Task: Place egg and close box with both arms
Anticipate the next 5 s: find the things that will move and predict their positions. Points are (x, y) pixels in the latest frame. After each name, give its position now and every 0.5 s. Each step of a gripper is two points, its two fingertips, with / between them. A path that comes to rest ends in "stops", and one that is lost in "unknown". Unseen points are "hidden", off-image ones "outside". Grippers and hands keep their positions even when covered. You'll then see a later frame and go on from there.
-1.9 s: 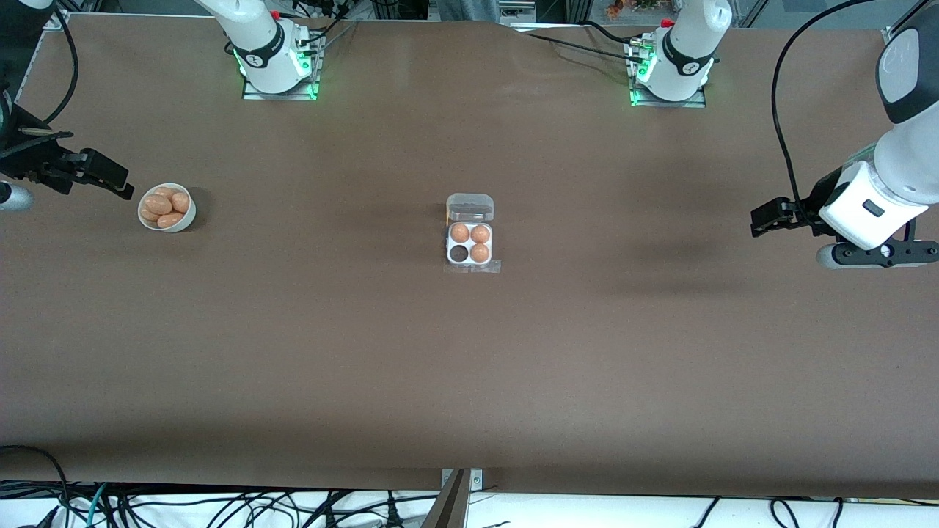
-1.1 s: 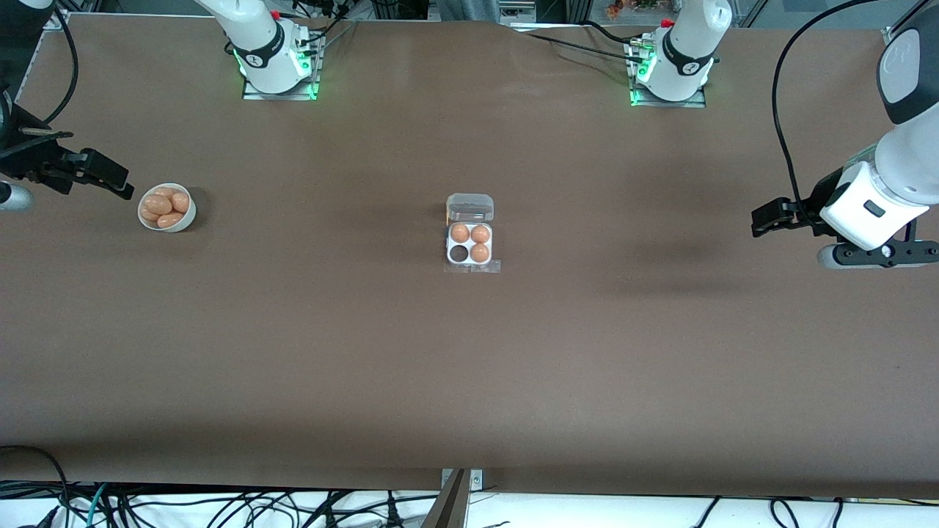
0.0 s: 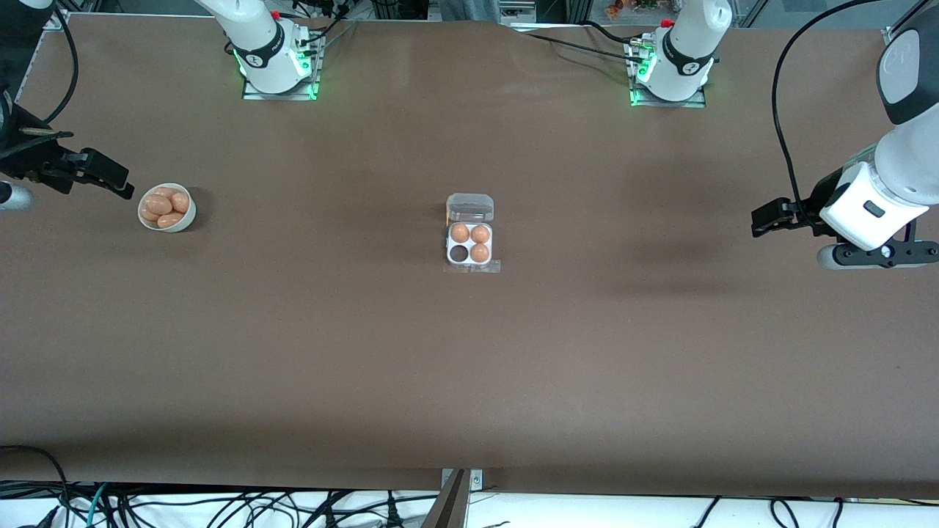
robot's right gripper: (72, 188)/(129, 194) (72, 188)/(129, 194) (72, 188)/(129, 193) (73, 187)/(129, 193) (93, 187)/(147, 190) (93, 208)/(140, 209) (105, 206)/(146, 201) (124, 203)/(162, 195) (133, 204)/(170, 196) (136, 202)/(169, 196) (145, 203)/(171, 198)

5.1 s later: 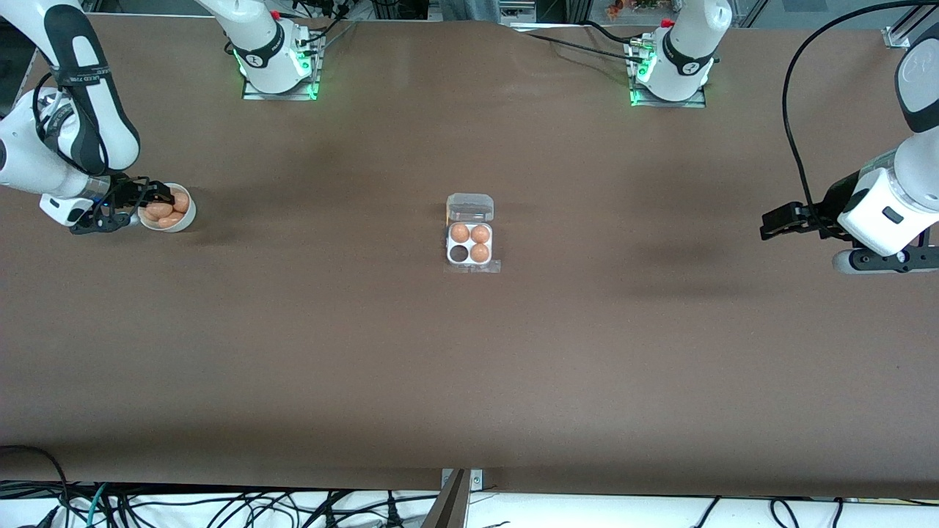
brown egg: (160, 208) (160, 211) (159, 211) (157, 211) (168, 212) (238, 239) (302, 251) (363, 260) (418, 259) (452, 254) (467, 248)
robot's right gripper: (148, 203)/(170, 199) (151, 204)/(170, 201) (152, 205)/(169, 202) (150, 205)/(167, 201) (154, 208)/(172, 206) (227, 229)/(245, 229) (303, 242)/(317, 248) (367, 248)/(375, 260) (421, 246)/(426, 261) (458, 243)/(462, 259) (471, 235)/(476, 251)

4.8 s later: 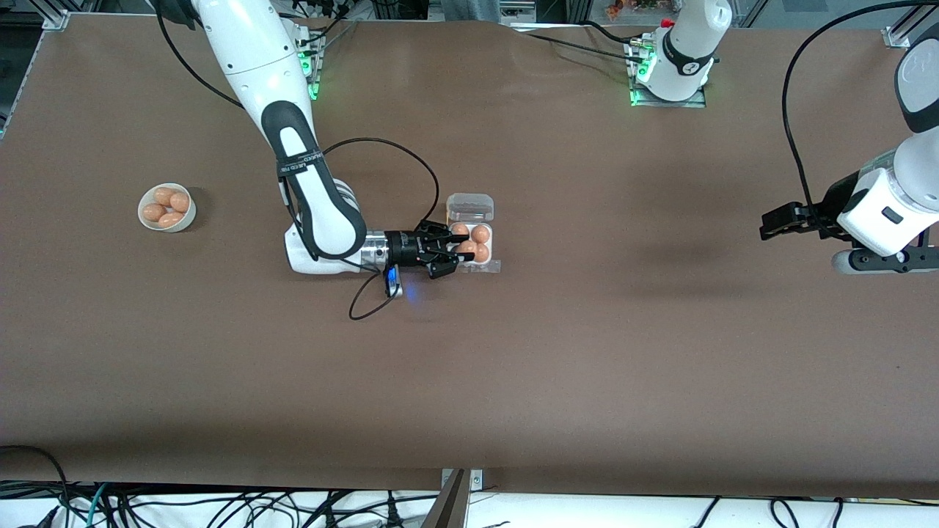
robot's left gripper: (764, 234)/(818, 232) (764, 234)/(818, 232) (764, 234)/(818, 232) (758, 233)/(812, 232) (675, 218)/(728, 215) (580, 180)/(625, 176) (539, 153)/(552, 152) (502, 137)/(506, 137) (487, 146)/(490, 146) (467, 161)/(471, 160) (461, 164)/(464, 164)
robot's right gripper: (468, 238)/(473, 254) (470, 234)/(475, 250) (459, 228)/(472, 257) (398, 252)/(419, 276) (294, 273)/(331, 282) (169, 250)/(221, 253) (73, 181)/(133, 190) (44, 173)/(105, 185) (44, 177)/(103, 188) (53, 181)/(111, 191) (54, 181)/(111, 191)

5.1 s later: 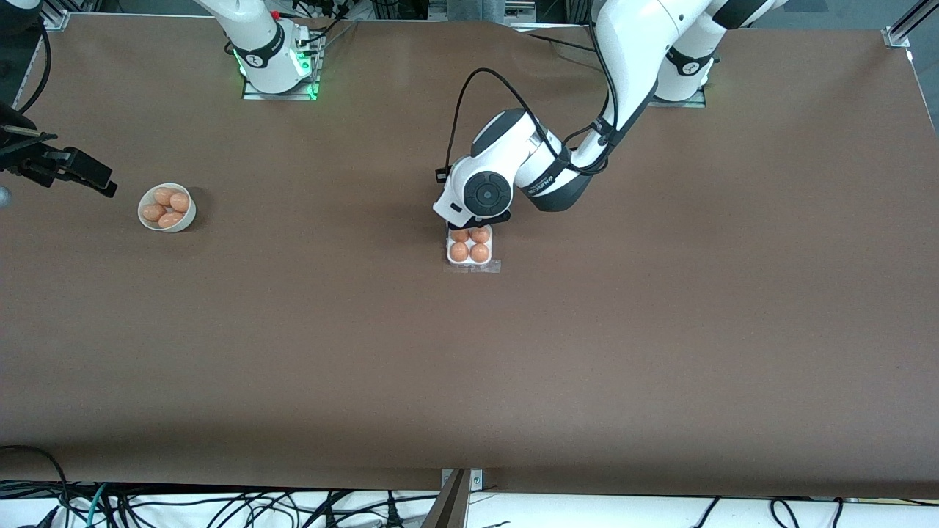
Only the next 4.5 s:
robot's left gripper: (462, 166)/(465, 165) (469, 182)/(472, 181) (471, 201)/(473, 200) (474, 224)/(482, 223) (544, 266)/(586, 257) (670, 303)/(722, 293) (751, 309)/(806, 304) (763, 273)/(822, 272) (754, 242)/(810, 241) (756, 231)/(814, 229)

